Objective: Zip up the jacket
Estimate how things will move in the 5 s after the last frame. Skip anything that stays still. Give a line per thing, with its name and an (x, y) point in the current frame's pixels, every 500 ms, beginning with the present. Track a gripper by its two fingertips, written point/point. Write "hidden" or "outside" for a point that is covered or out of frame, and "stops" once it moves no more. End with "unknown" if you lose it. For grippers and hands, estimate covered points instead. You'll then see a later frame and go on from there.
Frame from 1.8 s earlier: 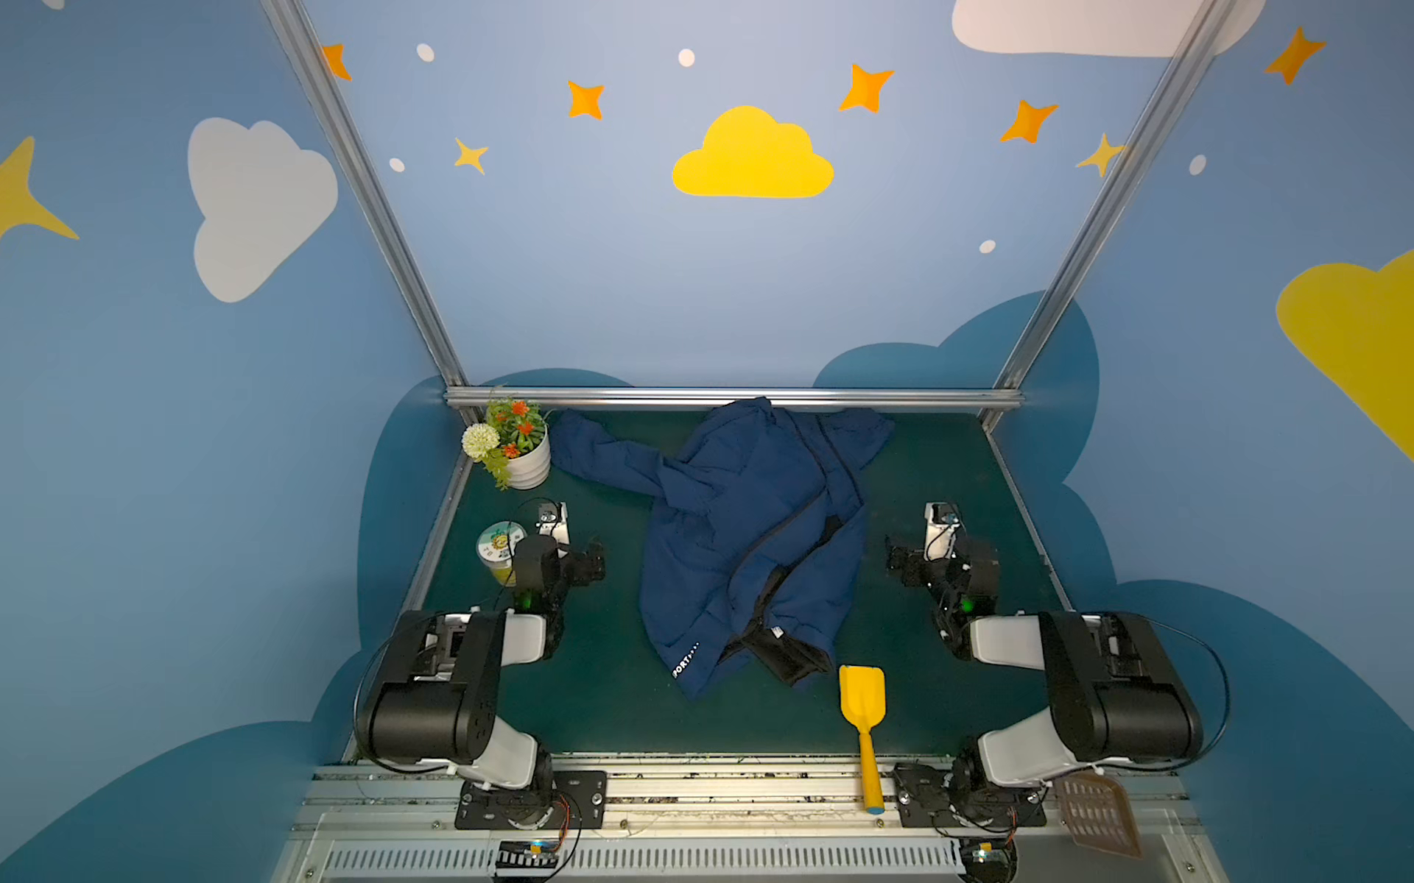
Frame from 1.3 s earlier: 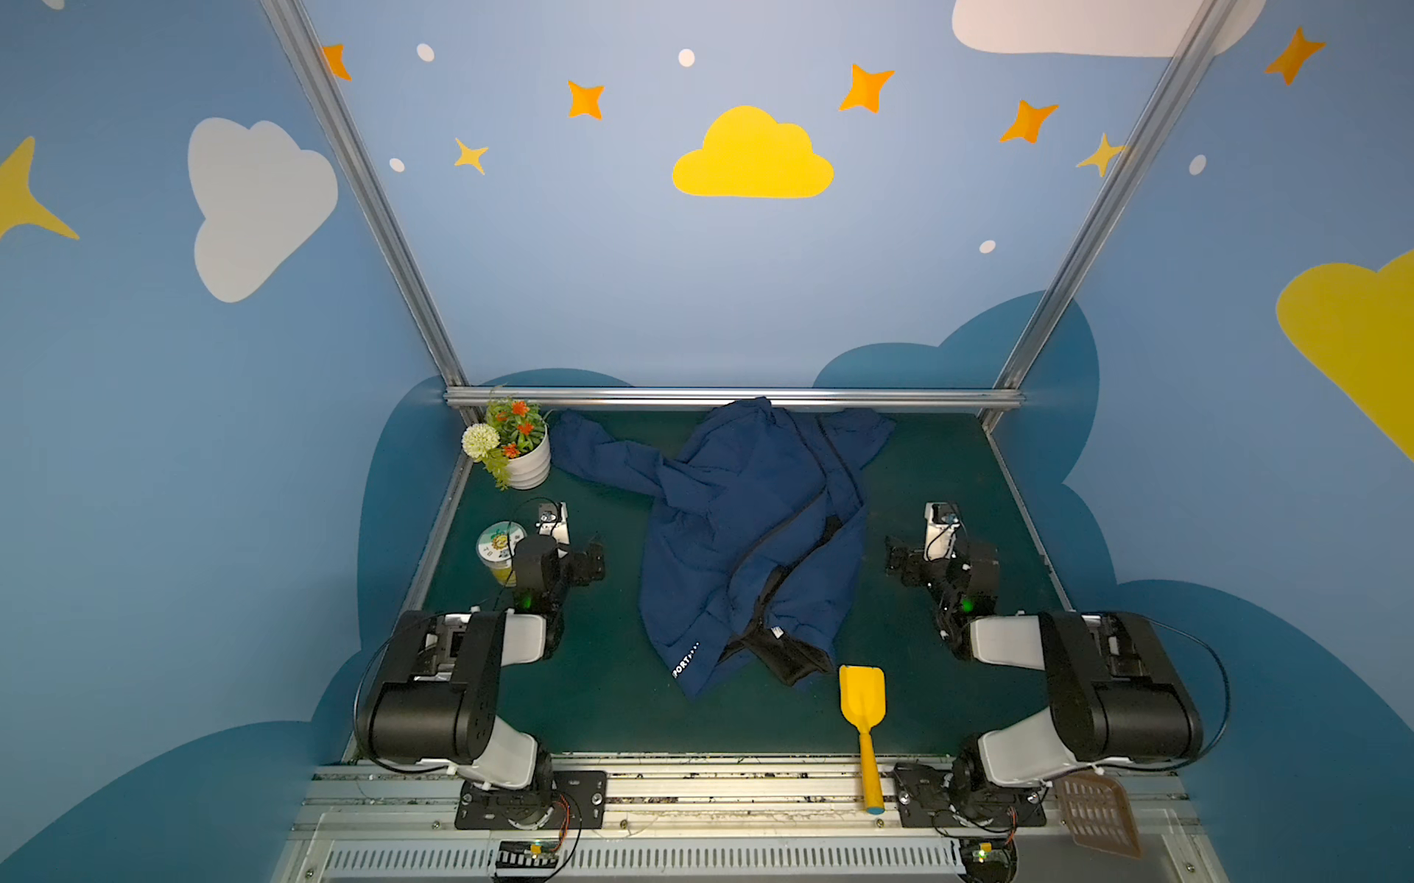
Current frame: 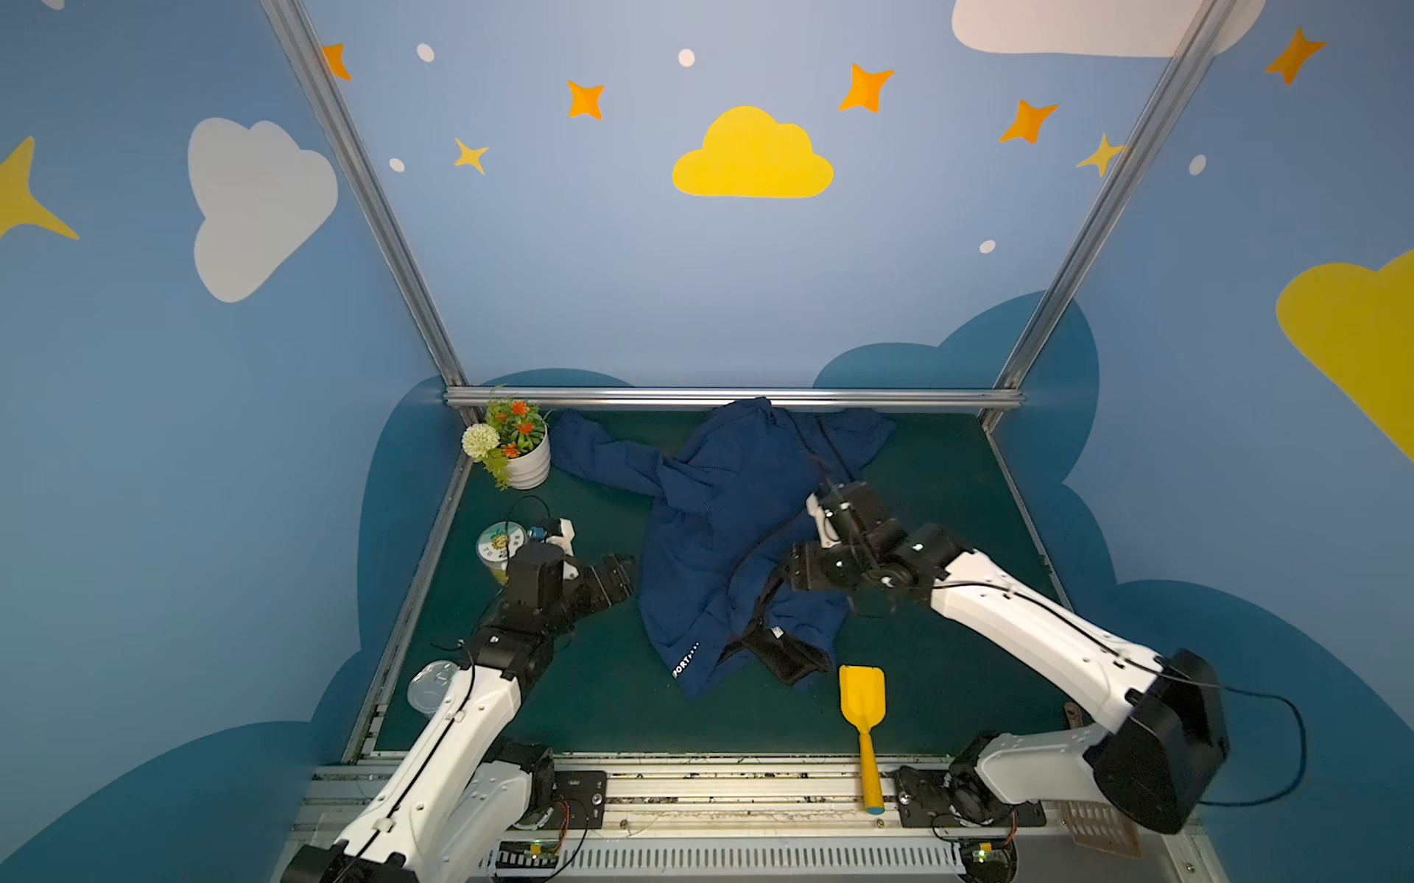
left gripper: (632, 561)/(634, 592) (639, 592)/(643, 616) (645, 594)/(650, 616) (688, 572)/(684, 602) (725, 554)/(716, 593) (739, 547)/(732, 594) (736, 554)/(730, 585) (724, 568)/(722, 581) stops
right gripper: (791, 550)/(789, 585) (720, 587)/(727, 616) (727, 581)/(734, 609) (738, 568)/(742, 587) (746, 560)/(748, 571) (753, 570)/(753, 579) (770, 580)/(770, 589) (762, 574)/(762, 583) (750, 570)/(750, 579) stops

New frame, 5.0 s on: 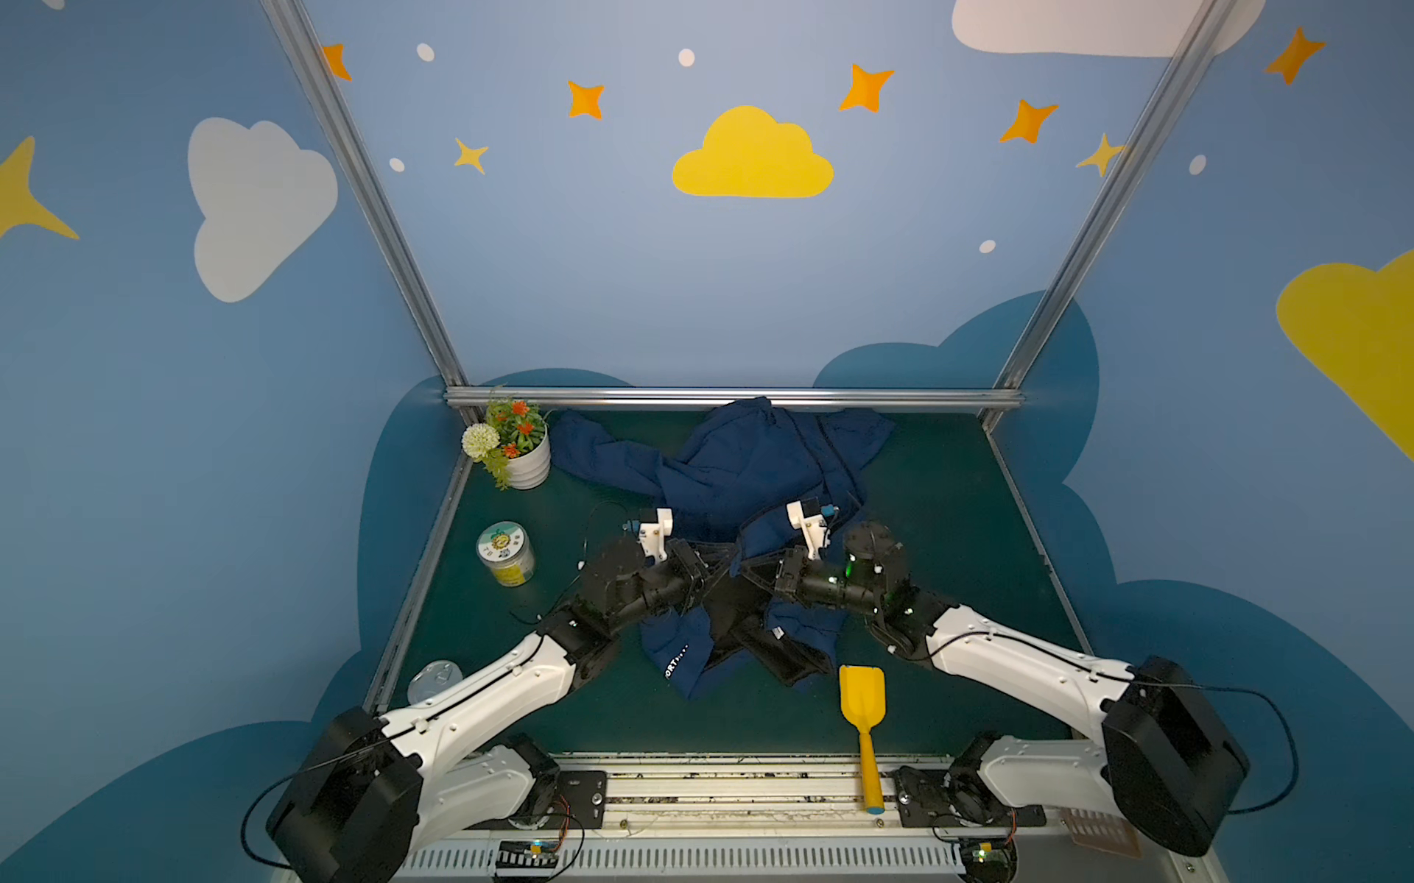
left gripper: (727, 563)/(725, 572) (727, 565)/(725, 574) (727, 565)/(725, 574) (718, 568)/(715, 577) (692, 575)/(690, 584) (670, 580)/(670, 589) stops
right gripper: (742, 567)/(742, 576) (744, 565)/(744, 574) (741, 563)/(741, 572) (743, 564)/(743, 573) (768, 590)/(773, 603) (782, 616)/(796, 634) (768, 623)/(792, 643) (768, 623)/(793, 644) (773, 620)/(795, 640) (775, 618)/(790, 633) (774, 618)/(784, 630)

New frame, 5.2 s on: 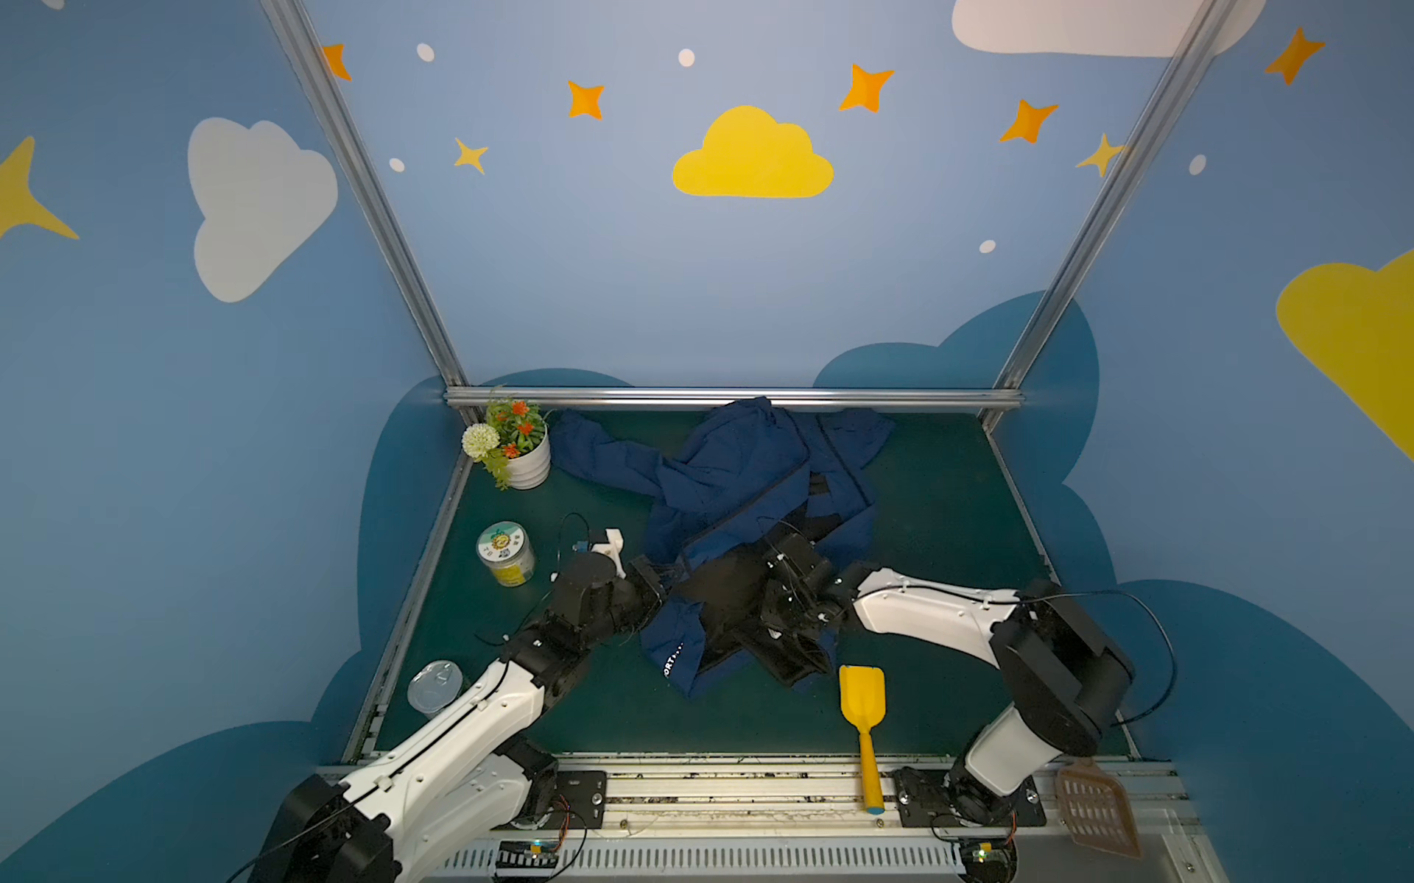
navy blue jacket: (745, 528) (742, 527) (727, 525) (716, 528) stops
left gripper: (667, 578)/(667, 587) (677, 563)/(678, 572) (694, 510)/(700, 517) (705, 503)/(711, 510) (711, 501)/(718, 508) (718, 504)/(724, 510) (723, 506)/(729, 512) stops
right gripper: (773, 618)/(782, 629) (785, 600)/(789, 609) (756, 556)/(756, 563) (751, 534)/(751, 541) (751, 532)/(751, 539) (752, 531)/(752, 537) stops

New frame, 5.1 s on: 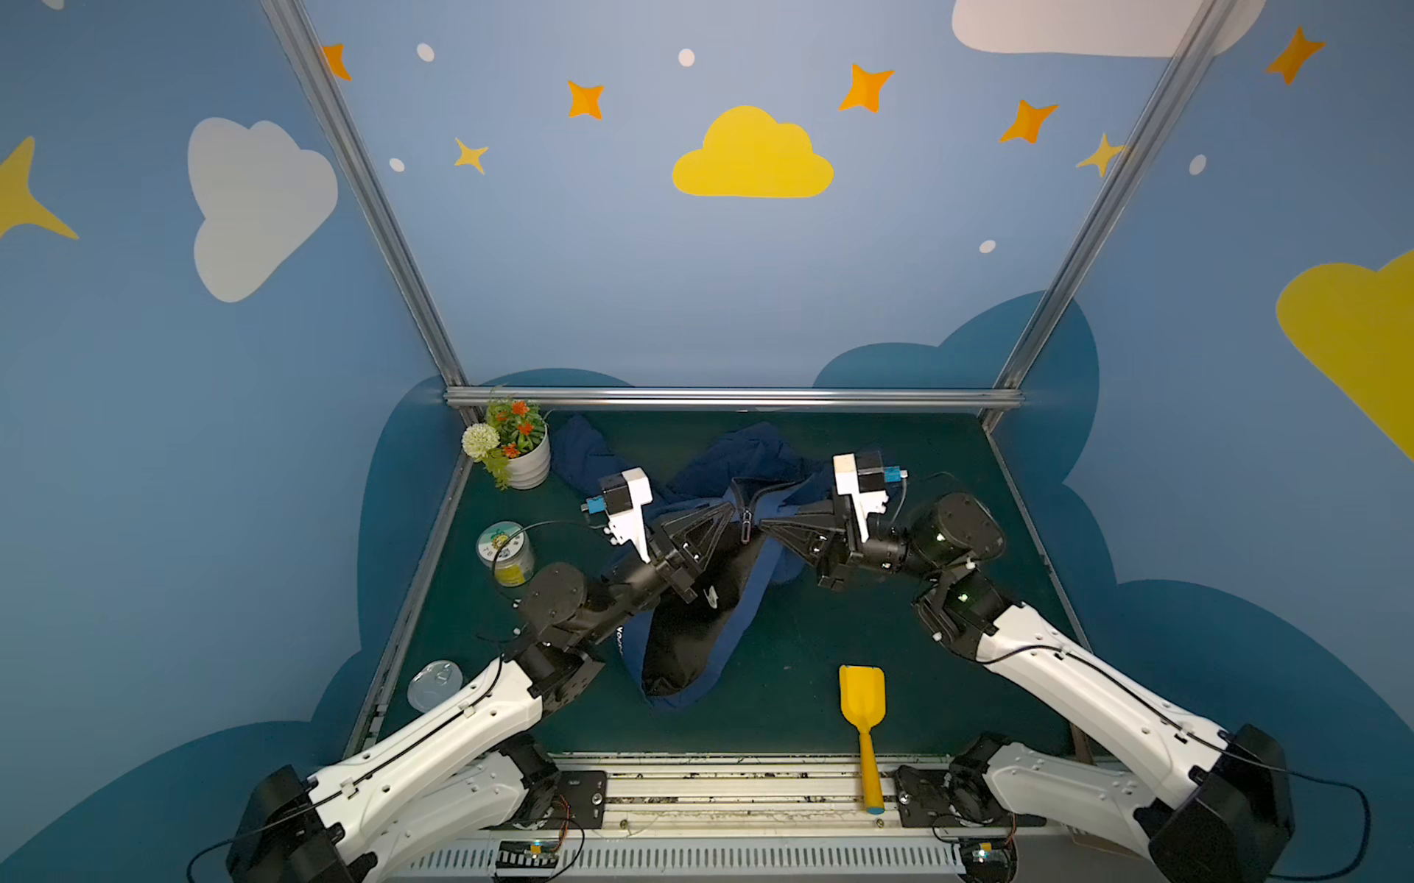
left gripper: (731, 506)/(736, 512) (736, 509)/(740, 516) (737, 509)/(742, 516) (736, 507)/(741, 513) (740, 503)/(745, 509) (749, 496)/(753, 503) (755, 483)/(759, 489) (758, 466)/(762, 473) (758, 463)/(763, 470) (760, 476)/(764, 482) (757, 485)/(761, 491)
right gripper: (758, 521)/(758, 528) (759, 518)/(759, 524) (759, 514)/(759, 521) (757, 508)/(757, 515) (759, 502)/(759, 508) (766, 492)/(766, 499) (771, 475)/(769, 482) (771, 461)/(769, 468) (774, 454)/(771, 462) (797, 452)/(790, 469) (817, 464)/(806, 490)

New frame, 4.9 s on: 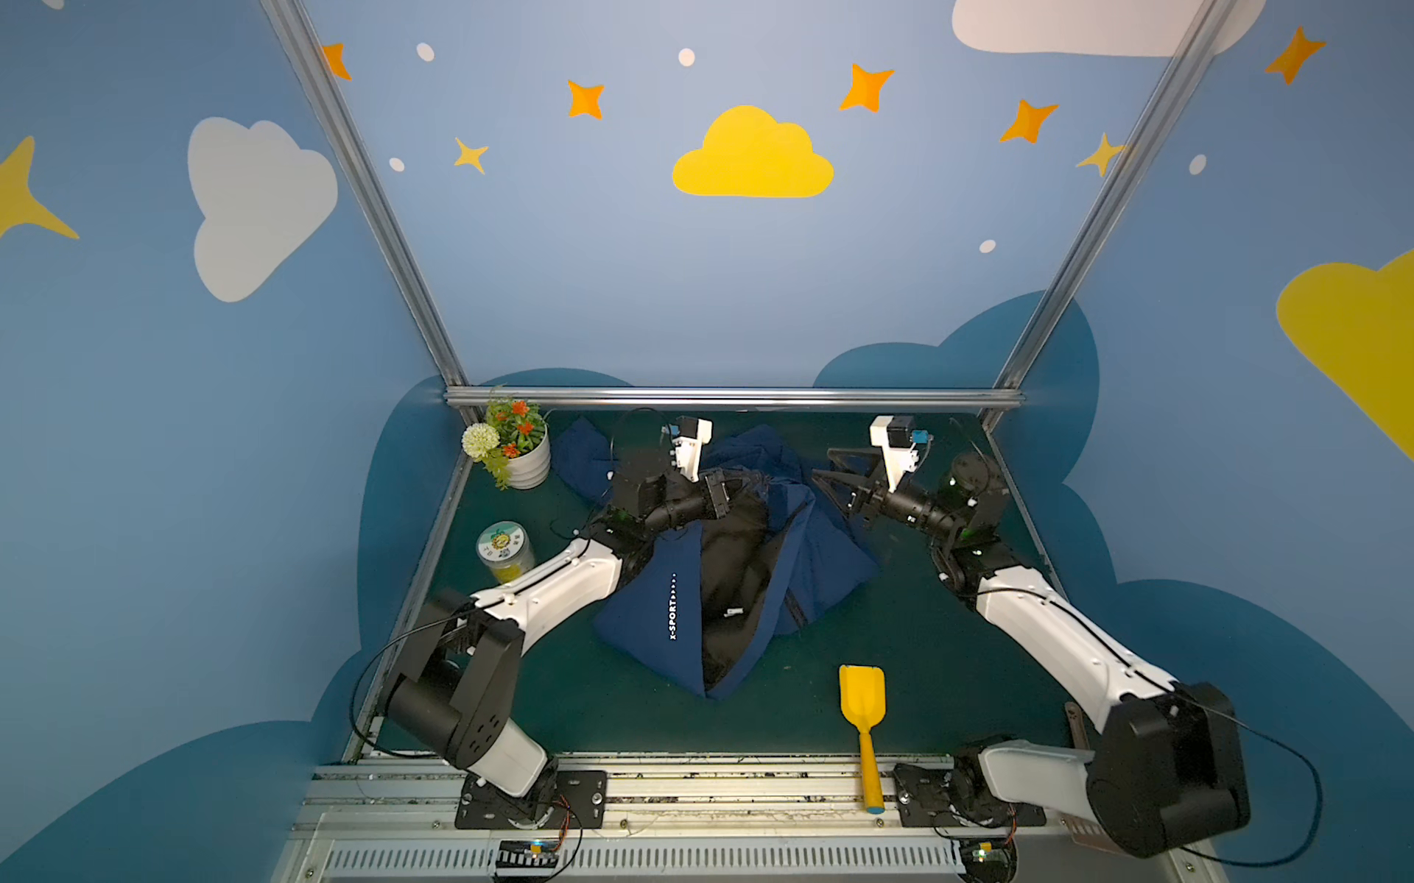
left gripper: (758, 481)/(762, 488) (756, 494)/(758, 501) (753, 497)/(756, 503) (753, 497)/(756, 503) (752, 497)/(754, 503) (751, 497)/(753, 504) (751, 500)/(753, 506) (749, 503)/(751, 510) (747, 510)/(749, 517) (738, 519)/(740, 525) (730, 517)/(732, 524)
right gripper: (828, 450)/(811, 475) (784, 503)/(791, 532) (764, 508)/(771, 534) (757, 506)/(764, 531) (754, 506)/(759, 525) (753, 506)/(757, 520) (751, 505)/(753, 513) (753, 501)/(753, 508) (760, 497)/(760, 503) (751, 497)/(751, 503) (753, 483)/(753, 489)

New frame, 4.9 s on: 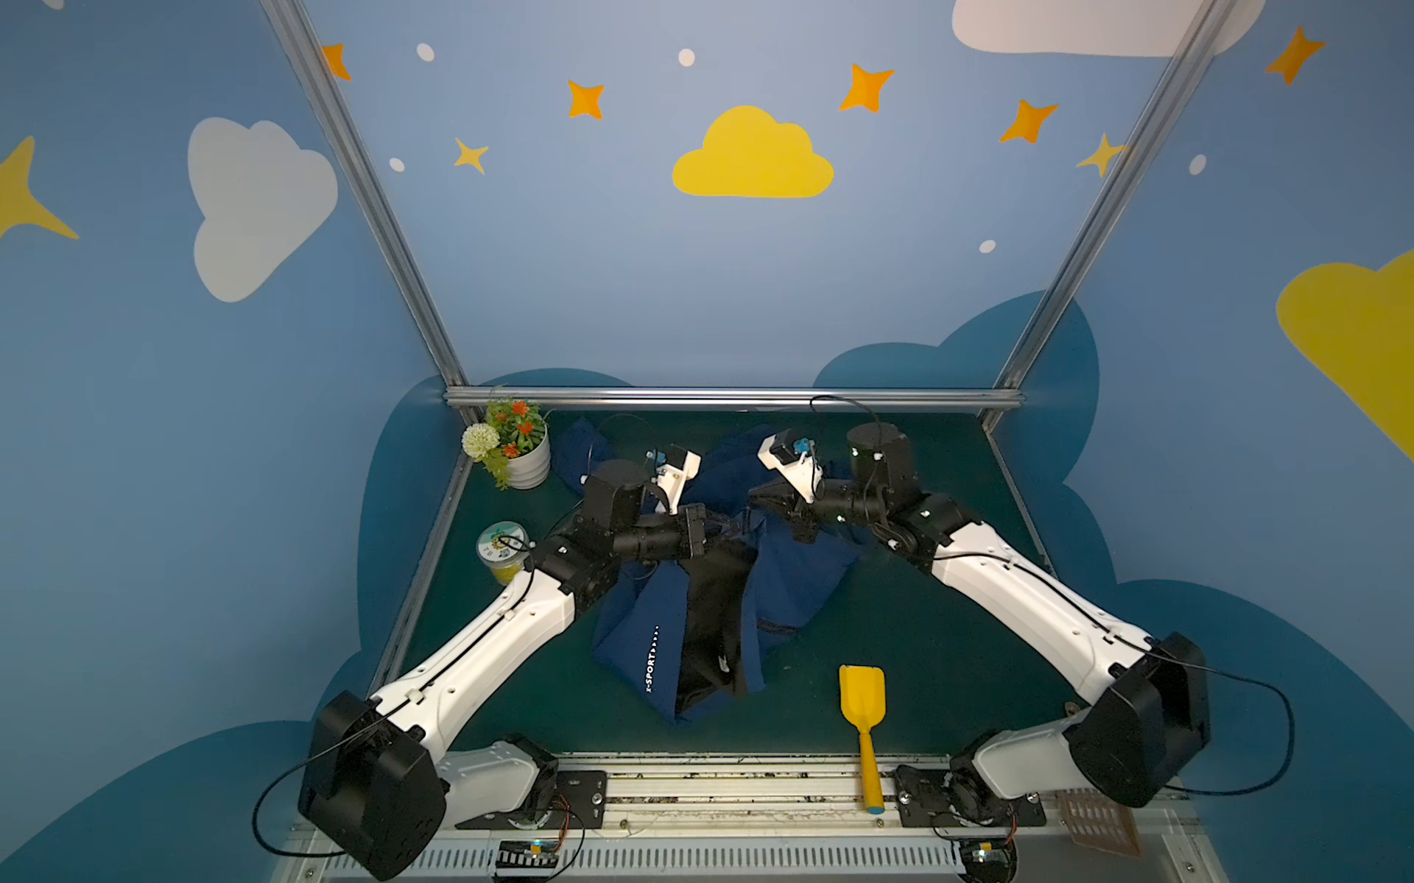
navy blue jacket: (716, 558) (718, 547) (714, 536) (710, 525) (703, 533) (696, 541) (731, 508) (748, 504) (760, 525) (757, 549) (756, 554)
left gripper: (734, 523)/(736, 530) (716, 492)/(718, 499) (671, 509)/(673, 517) (625, 526)/(628, 535) (609, 571)/(611, 580) (603, 600)/(605, 609) (616, 490)/(619, 499) (613, 483)/(615, 492) (615, 575)/(616, 584) (616, 611)/(599, 657) (638, 620)/(611, 663)
right gripper: (747, 492)/(747, 499) (780, 444)/(780, 450) (809, 450)/(809, 464) (838, 456)/(838, 478) (818, 458)/(820, 480) (791, 481)/(795, 492) (853, 419)/(853, 428) (871, 499)/(871, 507) (850, 560)/(852, 581) (757, 575)/(765, 601) (739, 604)/(743, 632)

